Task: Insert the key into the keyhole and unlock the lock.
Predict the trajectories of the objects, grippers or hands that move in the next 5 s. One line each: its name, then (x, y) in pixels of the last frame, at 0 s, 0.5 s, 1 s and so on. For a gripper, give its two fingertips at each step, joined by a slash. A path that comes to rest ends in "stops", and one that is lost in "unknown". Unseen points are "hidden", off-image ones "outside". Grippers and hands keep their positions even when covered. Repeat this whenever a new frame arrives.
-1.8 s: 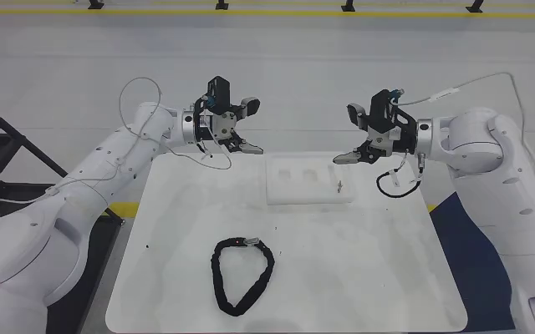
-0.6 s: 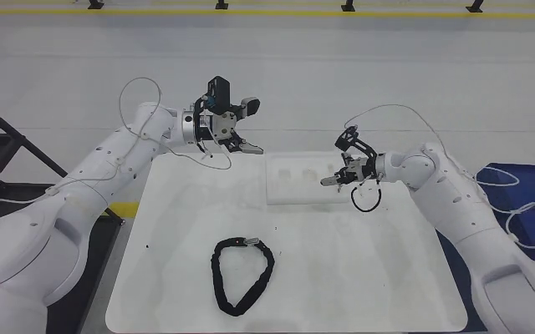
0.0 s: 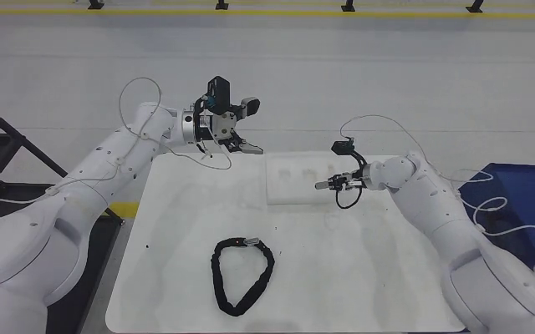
small metal key: (339, 186) (339, 186) (339, 186) (339, 186) (341, 181) (343, 177) (344, 172) (340, 172) (336, 171) (341, 164) (343, 163)
robot's left gripper: (259, 102)/(263, 154) (259, 102)/(263, 154) (259, 102)/(263, 154) (259, 102)/(263, 154) (259, 102)/(263, 154) (259, 102)/(263, 154) (259, 102)/(263, 154) (259, 102)/(263, 154) (259, 102)/(263, 154) (259, 102)/(263, 154) (252, 131)/(257, 176)
robot's right gripper: (315, 186)/(342, 182) (316, 185)/(345, 181) (316, 187)/(347, 183) (329, 188)/(340, 186) (335, 188)/(341, 187) (339, 185)/(339, 185) (341, 174)/(342, 174) (328, 171)/(329, 171) (329, 172)/(329, 172) (343, 161)/(343, 161) (343, 161)/(343, 161)

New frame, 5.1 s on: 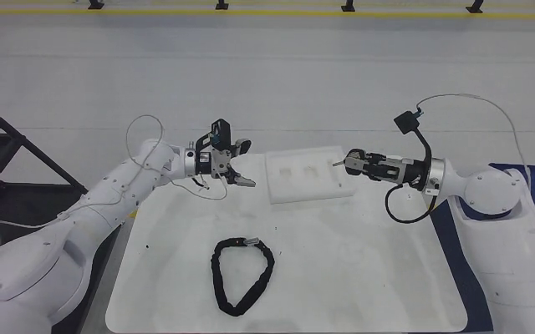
small metal key: (343, 163) (343, 163) (343, 163) (343, 163) (343, 163) (343, 163) (343, 163) (346, 170) (350, 180) (354, 190) (353, 191)
black chain lock: (242, 275) (242, 275) (242, 275) (242, 275) (242, 275) (242, 275) (244, 273) (259, 263) (277, 251) (295, 239) (301, 235)
robot's left gripper: (250, 142)/(255, 186) (251, 185)/(247, 231) (253, 196)/(244, 244) (255, 209)/(244, 256) (253, 221)/(242, 265) (254, 227)/(245, 261) (254, 240)/(254, 241) (277, 223)/(276, 224) (300, 215)/(299, 217) (313, 217)/(313, 219) (317, 211)/(317, 213)
robot's right gripper: (343, 161)/(343, 161) (343, 161)/(343, 161) (343, 161)/(343, 161) (343, 161)/(343, 161) (343, 161)/(343, 161) (343, 161)/(343, 161) (343, 161)/(343, 161) (343, 161)/(343, 161) (347, 185)/(347, 185) (354, 188)/(354, 188) (351, 190)/(351, 189)

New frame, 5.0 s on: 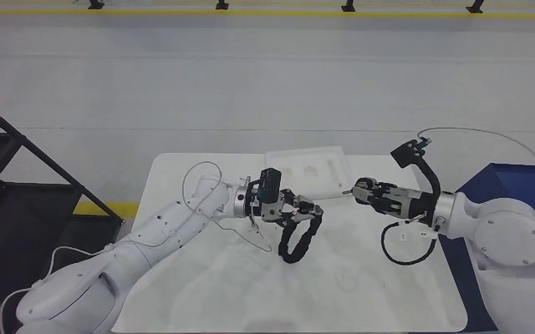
small metal key: (353, 191) (354, 203) (352, 202) (350, 201) (349, 201) (349, 202) (350, 203) (350, 202) (350, 202) (350, 199) (350, 196)
black chain lock: (301, 235) (321, 225) (323, 224) (324, 224) (323, 224) (323, 224) (323, 224) (324, 223) (325, 223) (324, 221) (321, 218)
robot's left gripper: (317, 211)/(317, 213) (333, 208)/(333, 210) (340, 206)/(340, 208) (342, 205)/(342, 207) (338, 202)/(338, 204) (340, 203)/(340, 204) (341, 203)/(340, 204) (341, 201)/(341, 203) (345, 202)/(345, 204) (340, 200)/(340, 201) (338, 196)/(337, 197)
robot's right gripper: (351, 190)/(351, 189) (353, 202)/(354, 202) (347, 205)/(347, 205) (348, 200)/(348, 200) (347, 203)/(348, 203) (347, 203)/(348, 203) (348, 204)/(348, 204) (348, 203)/(348, 203) (348, 202)/(349, 202) (334, 200)/(363, 191) (339, 225)/(371, 187)

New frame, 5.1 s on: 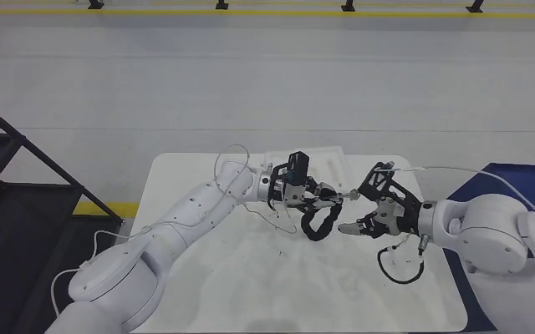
small metal key: (350, 195) (353, 198) (355, 200) (355, 200) (355, 201) (353, 201) (352, 203) (352, 202) (346, 207) (337, 216) (330, 239)
black chain lock: (321, 218) (321, 223) (320, 226) (320, 226) (321, 226) (320, 226) (318, 227) (318, 227) (315, 228) (310, 230) (306, 236)
robot's left gripper: (338, 198)/(338, 200) (342, 200)/(342, 201) (338, 207)/(338, 209) (340, 207)/(340, 208) (339, 206)/(339, 208) (336, 207)/(336, 208) (335, 208)/(335, 210) (336, 210)/(336, 211) (337, 208)/(337, 210) (324, 215)/(324, 216) (312, 241)/(312, 243)
robot's right gripper: (339, 232)/(367, 190) (343, 241)/(364, 197) (347, 234)/(369, 183) (337, 245)/(356, 190) (342, 242)/(360, 187) (348, 229)/(355, 185) (350, 211)/(353, 192) (348, 201)/(348, 200) (347, 199)/(347, 198) (344, 218)/(364, 173) (343, 219)/(364, 170)

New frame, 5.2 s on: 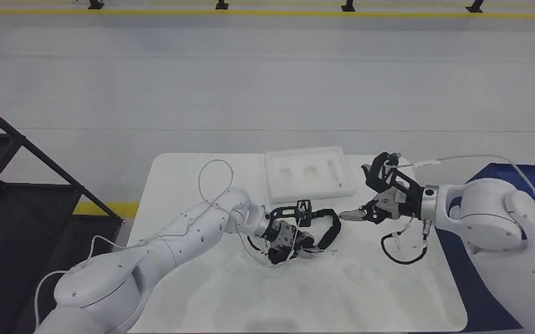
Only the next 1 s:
small metal key: (328, 251) (327, 269) (327, 269)
robot's left gripper: (313, 243)/(312, 260) (295, 189)/(297, 229) (270, 129)/(273, 176)
robot's right gripper: (341, 219)/(361, 172) (332, 223)/(343, 178) (328, 190)/(335, 146)

